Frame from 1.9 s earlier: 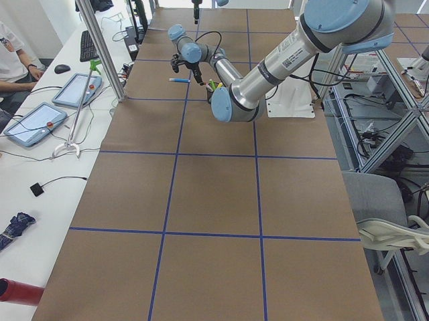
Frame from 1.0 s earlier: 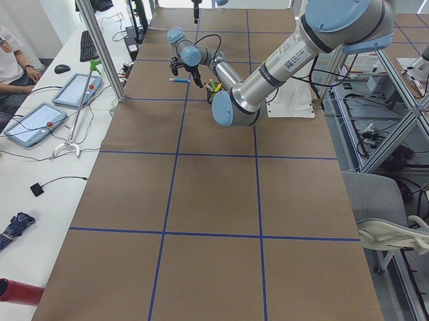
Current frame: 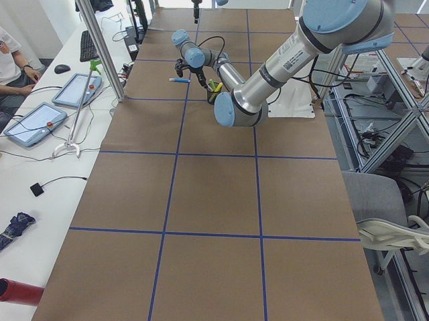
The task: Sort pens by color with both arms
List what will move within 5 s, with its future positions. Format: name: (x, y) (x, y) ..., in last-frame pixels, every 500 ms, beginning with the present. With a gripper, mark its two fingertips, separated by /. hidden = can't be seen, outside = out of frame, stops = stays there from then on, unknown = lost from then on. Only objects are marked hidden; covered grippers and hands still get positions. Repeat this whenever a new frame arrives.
white marker with red cap: (210, 91) (210, 91) (210, 91) (210, 91) (210, 89) (209, 86) (204, 73) (191, 70) (177, 72) (171, 76) (165, 80)
robot's left gripper: (207, 88)/(205, 81) (208, 88)/(207, 82) (208, 87)/(208, 83) (208, 88)/(207, 83) (207, 88)/(207, 85) (205, 81)/(205, 79) (201, 67)/(201, 65) (187, 62)/(187, 60) (176, 67)/(176, 64) (169, 70)/(169, 68) (168, 77)/(168, 75)

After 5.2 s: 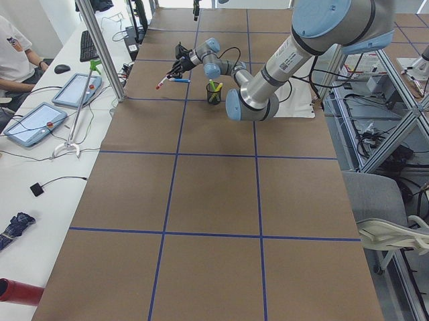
white marker with red cap: (162, 82) (164, 82) (165, 83) (167, 84) (172, 89) (174, 89) (175, 88) (175, 88) hidden hidden hidden
robot's left gripper: (168, 78)/(168, 76) (168, 78)/(168, 76) (170, 79)/(170, 77) (171, 80)/(171, 78) (173, 80)/(173, 77) (176, 82)/(176, 73) (174, 74)/(175, 64) (165, 84)/(165, 73) (157, 101)/(157, 88) (155, 111)/(155, 98) (156, 112)/(155, 98)
robot's right gripper: (197, 22)/(196, 16) (197, 22)/(196, 15) (196, 21)/(196, 15) (196, 21)/(195, 15) (196, 21)/(195, 15) (196, 21)/(195, 15) (194, 21)/(194, 15) (189, 28)/(192, 23) (199, 51)/(202, 46) (209, 72)/(210, 68) (210, 80)/(211, 77)

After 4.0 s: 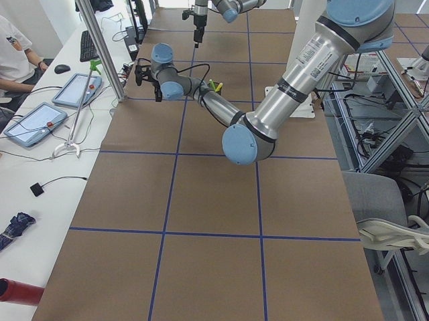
green highlighter pen: (214, 89) (214, 89) (214, 89) (214, 89) (214, 89) (214, 89) (213, 89) (212, 87) (209, 79) (205, 70) (195, 68)
robot's left gripper: (158, 100)/(158, 87) (155, 111)/(155, 97) stops
robot's right gripper: (197, 49)/(201, 44) (209, 71)/(210, 67) (210, 80)/(211, 76) (208, 84)/(209, 81) (210, 84)/(211, 83) (211, 84)/(211, 83) (209, 84)/(210, 83) (208, 85)/(209, 83) (209, 83)/(209, 83) (205, 68)/(205, 67) (191, 56)/(191, 55)

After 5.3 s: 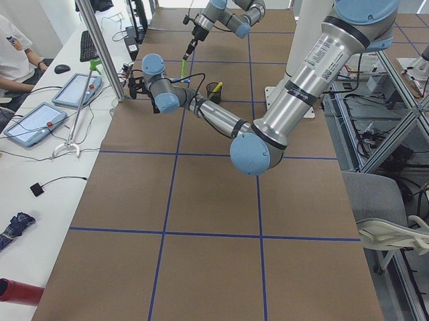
green highlighter pen: (184, 70) hidden hidden hidden hidden hidden hidden hidden (182, 94) stops
robot's left gripper: (156, 111)/(155, 97) (156, 112)/(155, 98) (157, 112)/(155, 98) (157, 112)/(155, 98) (157, 112)/(155, 98) (157, 112)/(155, 98) (156, 112)/(155, 97) (157, 111)/(155, 96) (163, 103)/(160, 89) (199, 90)/(195, 78) (221, 87)/(217, 76)
robot's right gripper: (185, 61)/(185, 60) (173, 69)/(173, 68) (170, 78)/(170, 76) (172, 81)/(173, 79) (172, 82)/(173, 80) (172, 83)/(173, 81) (173, 84)/(174, 81) (175, 82)/(177, 76) (176, 62)/(178, 58) (180, 46)/(184, 41) (188, 36)/(192, 32)

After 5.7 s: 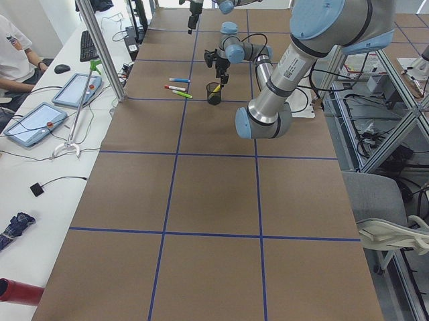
yellow highlighter pen: (215, 91) (215, 91) (215, 91) (215, 91) (204, 85) (193, 78) (182, 82) (170, 93) (168, 99) (169, 100) (170, 102)
robot's left gripper: (222, 87)/(218, 79) (222, 89)/(219, 81) (222, 88)/(220, 83) (221, 86)/(221, 84) (220, 74)/(219, 72) (208, 69)/(207, 66) (185, 80)/(184, 78) (173, 95)/(173, 92) (176, 99)/(176, 96) (177, 101)/(177, 95) (176, 97)/(176, 86)

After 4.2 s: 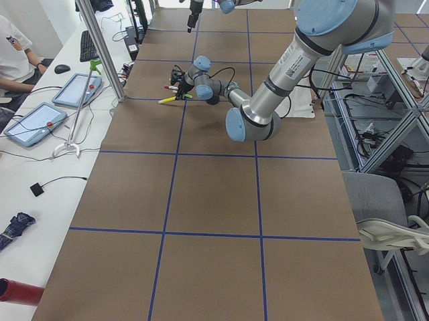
robot's left gripper: (177, 100)/(177, 96) (177, 102)/(178, 91) (172, 95)/(173, 83) (164, 111)/(168, 100) (157, 149)/(165, 135) (164, 176)/(172, 159) (176, 185)/(181, 165) stops
robot's right gripper: (190, 34)/(194, 30) (190, 34)/(194, 29) (189, 32)/(193, 28) (188, 30)/(192, 25) (189, 27)/(191, 20) (192, 21)/(194, 14) (198, 17)/(199, 12) (201, 17)/(202, 12) stops

